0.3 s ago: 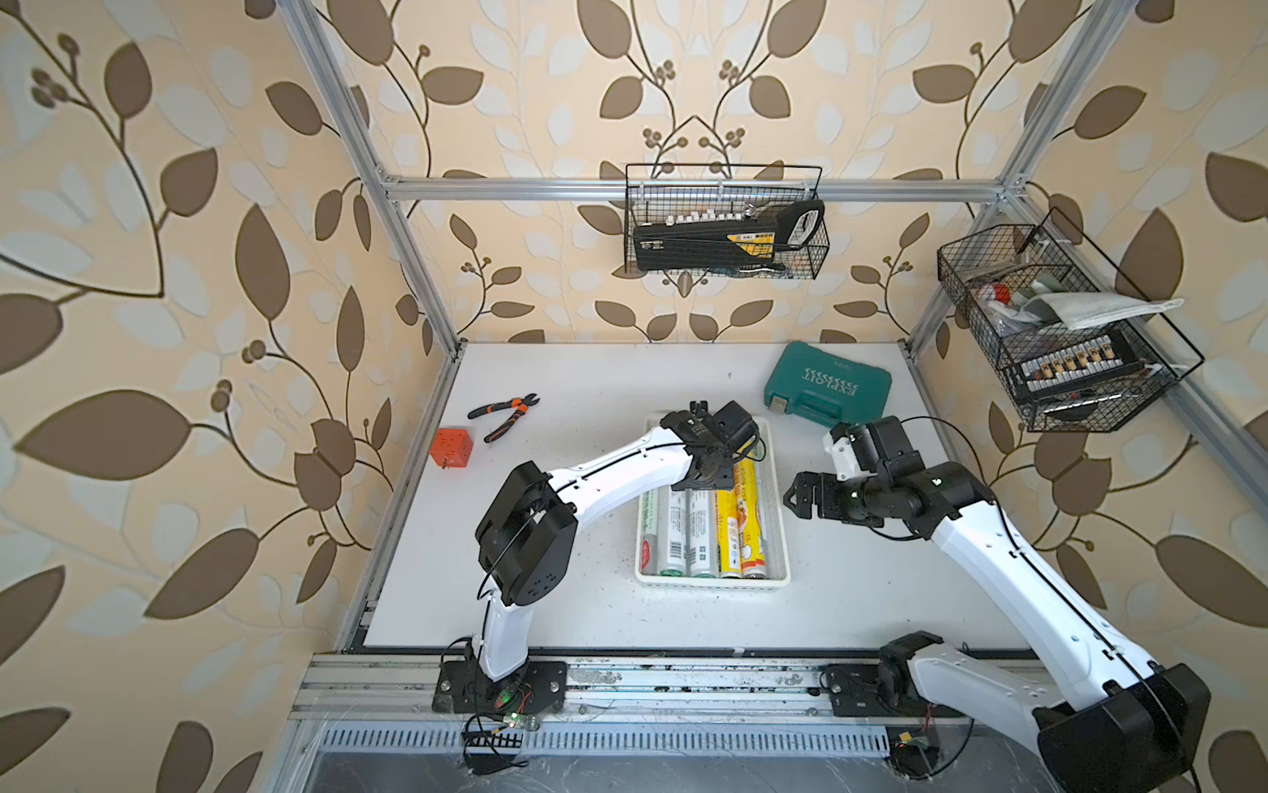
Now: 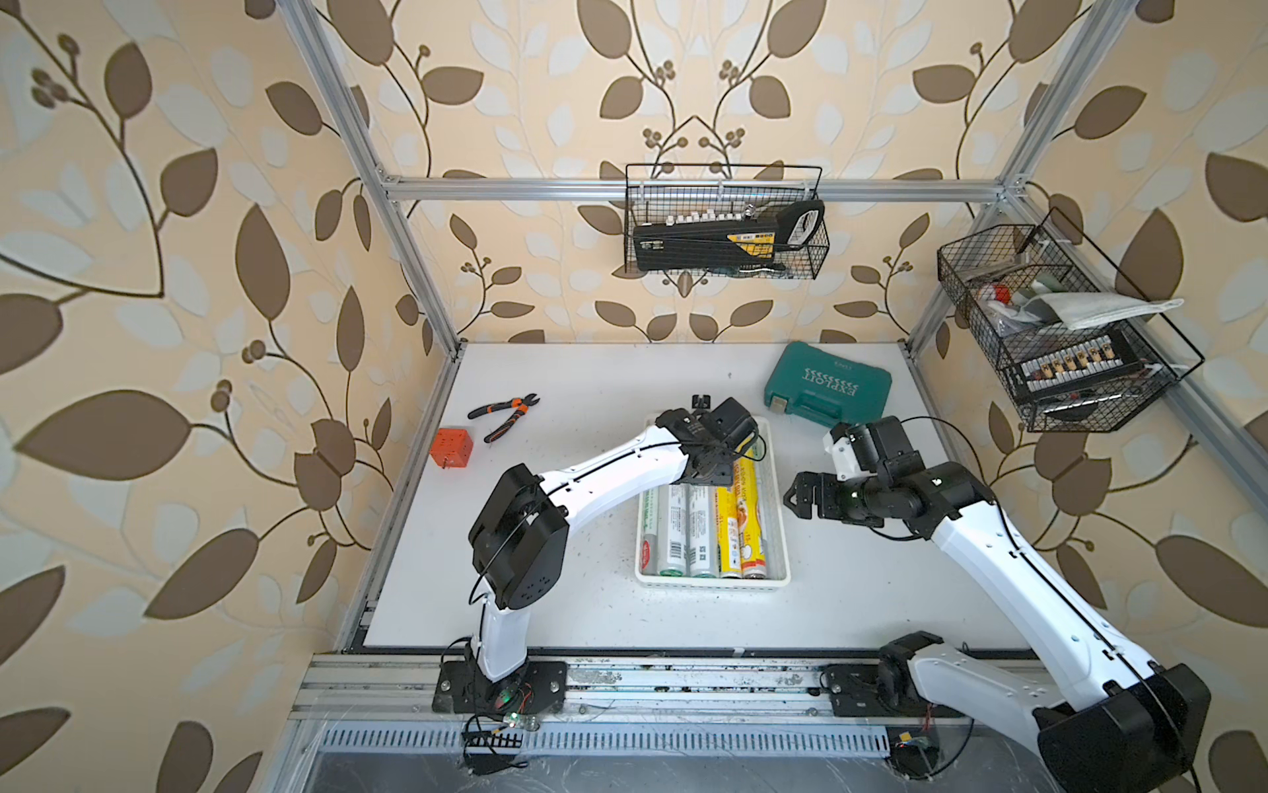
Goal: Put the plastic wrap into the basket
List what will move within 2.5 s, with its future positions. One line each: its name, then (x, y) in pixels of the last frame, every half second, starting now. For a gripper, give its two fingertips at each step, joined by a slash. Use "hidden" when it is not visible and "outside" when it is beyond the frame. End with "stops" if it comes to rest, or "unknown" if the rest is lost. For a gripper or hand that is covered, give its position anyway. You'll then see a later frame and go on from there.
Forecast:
left gripper: (682, 484)/(721, 484) (574, 457)/(600, 444) (480, 448)/(493, 425) (451, 495)/(467, 472) (457, 484)/(524, 464) (470, 476)/(533, 464)
right gripper: (792, 511)/(789, 490) (802, 499)/(801, 474) (814, 489)/(814, 462) (825, 480)/(838, 464) (818, 458)/(872, 472) (818, 458)/(872, 472)

